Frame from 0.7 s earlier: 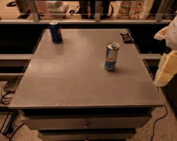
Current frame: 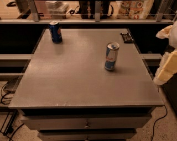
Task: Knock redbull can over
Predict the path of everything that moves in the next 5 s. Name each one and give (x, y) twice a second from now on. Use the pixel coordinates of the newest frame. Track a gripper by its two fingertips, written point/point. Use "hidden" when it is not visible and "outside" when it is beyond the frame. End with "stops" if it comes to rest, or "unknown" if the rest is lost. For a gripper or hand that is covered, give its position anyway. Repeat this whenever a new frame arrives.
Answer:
silver and blue Red Bull can: (112, 57) (112, 57) (112, 57) (112, 57) (112, 57) (112, 57) (112, 57) (113, 54) (114, 51) (114, 51) (114, 55)
robot gripper with yellow fingers: (156, 82)/(157, 36) (147, 78)/(153, 36) (138, 73)/(149, 36) (131, 72)/(144, 38) (125, 71)/(139, 40) (115, 68)/(127, 43) (105, 66)/(116, 46) (106, 61)/(115, 45) (106, 56)/(113, 45) (107, 55)/(112, 46) (109, 61)/(112, 50)

